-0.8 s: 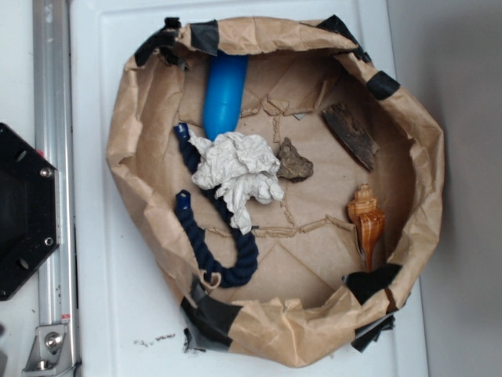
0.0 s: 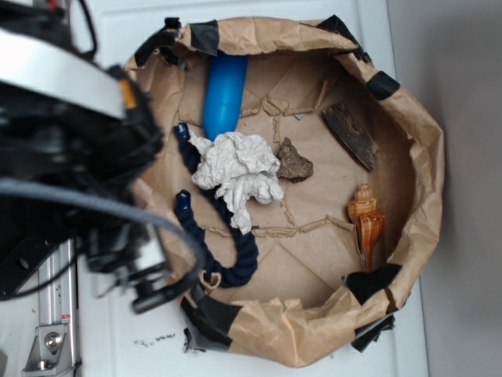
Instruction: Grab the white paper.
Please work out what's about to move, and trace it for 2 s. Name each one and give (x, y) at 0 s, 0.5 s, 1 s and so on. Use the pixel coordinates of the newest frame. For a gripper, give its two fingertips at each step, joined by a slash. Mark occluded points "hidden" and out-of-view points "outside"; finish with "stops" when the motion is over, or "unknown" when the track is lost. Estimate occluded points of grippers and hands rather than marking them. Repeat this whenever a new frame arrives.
robot's right gripper: (104, 158)/(132, 262) (211, 129)/(250, 204) (217, 145)/(247, 199) (221, 161)/(234, 191) (236, 147)/(243, 182)

